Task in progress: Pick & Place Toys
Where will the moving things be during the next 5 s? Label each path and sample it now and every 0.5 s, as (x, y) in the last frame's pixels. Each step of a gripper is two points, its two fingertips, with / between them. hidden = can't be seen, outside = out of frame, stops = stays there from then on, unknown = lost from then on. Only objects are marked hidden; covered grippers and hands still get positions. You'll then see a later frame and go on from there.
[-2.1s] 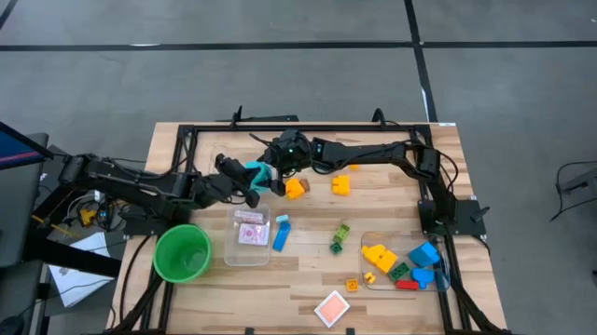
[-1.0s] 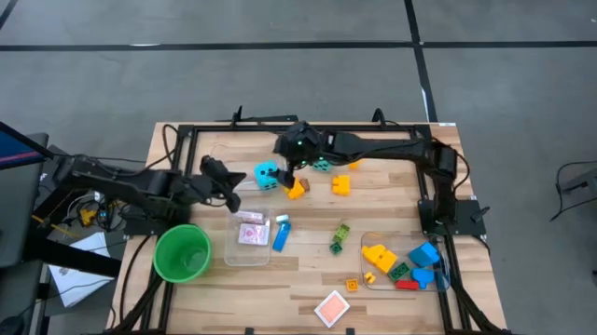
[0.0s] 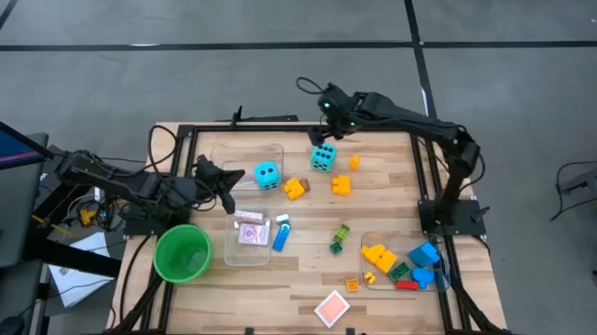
turquoise foam die: (323, 157) (323, 157) (323, 157) (323, 157) (321, 157) (320, 156) (316, 159) (323, 171) (353, 185) (343, 212) (321, 234)
robot's left gripper: (246, 171)/(246, 171) (246, 171)/(246, 171) (248, 179)/(248, 179) (249, 181)/(249, 181) (249, 182)/(249, 182) (249, 181)/(249, 181) (250, 185)/(250, 185) (262, 209)/(262, 209) (276, 254)/(274, 257) (282, 239)/(284, 263) (290, 240)/(297, 259)
robot's right gripper: (312, 140)/(332, 134) (312, 158)/(321, 138) (316, 154)/(327, 136) (318, 162)/(327, 143) (323, 162)/(332, 143) (319, 163)/(327, 145) (317, 169)/(324, 153) (318, 177)/(326, 157) (352, 201)/(358, 182) (350, 226)/(346, 204) (322, 248)/(316, 226)

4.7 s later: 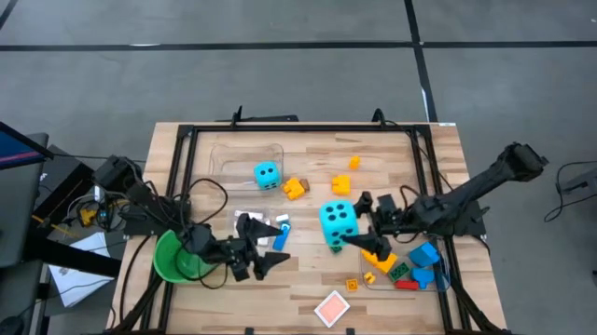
turquoise foam die: (339, 222) (309, 242) (303, 242) (304, 242) (304, 241) (305, 243) (306, 247) (308, 250) (307, 249) (304, 241) (304, 241)
robot's left gripper: (282, 234)/(289, 257) (287, 246)/(294, 266) (286, 248)/(293, 268) (289, 243)/(296, 264) (290, 237)/(298, 258) (291, 234)/(299, 254) (292, 230)/(300, 251) (287, 217)/(295, 233) (284, 217)/(293, 234) (277, 248)/(286, 263) (287, 245)/(294, 264)
robot's right gripper: (341, 236)/(336, 213) (315, 256)/(308, 234) (309, 256)/(303, 234) (310, 255)/(303, 233) (310, 256)/(303, 234) (312, 261)/(304, 239) (315, 266)/(305, 243) (314, 265)/(304, 242) (314, 263)/(305, 239) (309, 254)/(302, 230) (309, 256)/(302, 232)

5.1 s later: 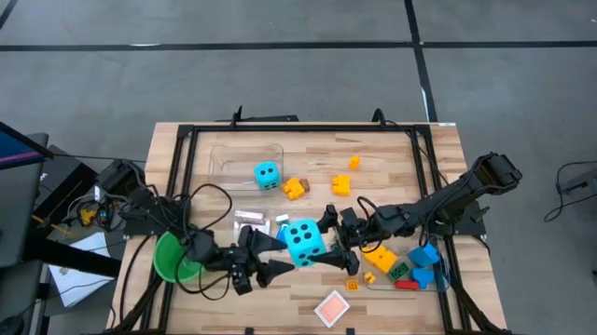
turquoise foam die: (304, 242) (295, 251) (294, 249) (293, 248) (291, 247) (290, 244) (281, 220) (265, 182) (253, 169) (242, 156) (236, 156)
robot's left gripper: (288, 245)/(295, 265) (289, 243)/(297, 263) (286, 239)/(294, 256) (285, 238)/(294, 255) (286, 238)/(294, 255) (284, 236)/(292, 252) (274, 214)/(284, 231) (255, 176)/(271, 195) (251, 149)/(267, 166) (233, 149)/(252, 158) (223, 156)/(241, 163)
robot's right gripper: (310, 256)/(303, 233) (298, 270)/(289, 246) (301, 271)/(292, 247) (301, 272)/(293, 249) (298, 274)/(291, 250) (297, 270)/(291, 242) (306, 248)/(309, 221) (319, 236)/(327, 209) stops

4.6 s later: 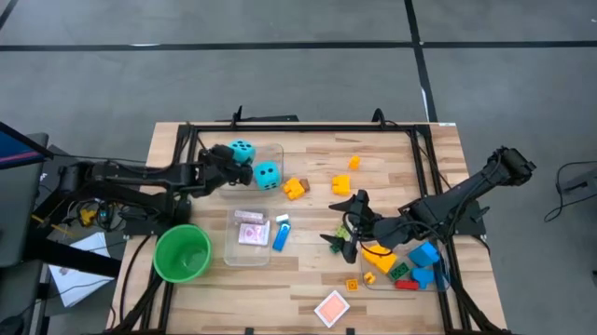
turquoise foam die: (240, 154) (235, 157) (231, 160) (231, 162) (234, 162) (234, 161) (234, 163) (233, 166) (235, 165) (236, 167) (235, 170)
robot's left gripper: (230, 150)/(249, 158) (221, 156)/(240, 163) (219, 156)/(238, 163) (219, 156)/(239, 165) (221, 155)/(242, 164) (223, 153)/(243, 163) (223, 157)/(243, 167) (221, 158)/(241, 169) (222, 155)/(241, 167) (224, 161)/(243, 172) (223, 161)/(242, 170)

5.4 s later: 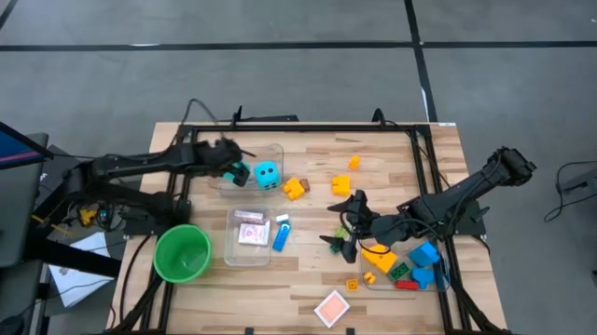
small brown block: (304, 185) (308, 184) (311, 183) (316, 181) (321, 179) (323, 178) stops
robot's left gripper: (225, 158)/(244, 170) (227, 159)/(245, 174) (223, 156)/(240, 171) (244, 174)/(254, 193) (274, 201)/(274, 226) (294, 220)/(290, 248) (307, 206)/(308, 233) (291, 211)/(291, 226) (290, 216)/(290, 227) (288, 210)/(288, 222) (278, 208)/(279, 221)
robot's right gripper: (320, 236)/(327, 209) (319, 236)/(327, 210) (319, 236)/(326, 210) (319, 237)/(326, 210) (320, 237)/(328, 210) (330, 244)/(335, 216) (335, 245)/(339, 217) (346, 255)/(348, 224) stops

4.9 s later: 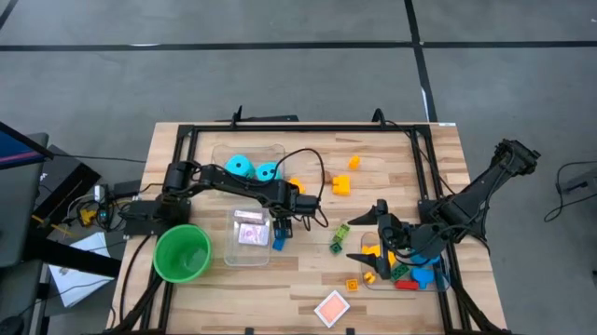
small light blue brick: hidden hidden hidden hidden (292, 229) (285, 242) (302, 274) (312, 261) (312, 262) (315, 257) (316, 256)
robot's left gripper: (280, 207)/(281, 220) (280, 210)/(281, 220) (282, 215)/(282, 218) (287, 211)/(287, 213) (291, 225)/(291, 228) (283, 239)/(283, 243) (300, 269)/(300, 273) (309, 259)/(309, 262) (309, 258)/(309, 262) (313, 252)/(313, 256) (313, 253)/(313, 257)
robot's right gripper: (347, 255)/(348, 225) (346, 254)/(347, 223) (346, 254)/(348, 223) (346, 254)/(347, 223) (346, 255)/(348, 223) (338, 280)/(334, 244) (320, 279)/(319, 243) (320, 284)/(318, 248) (316, 278)/(314, 242) (317, 278)/(314, 242) (316, 270)/(315, 249)

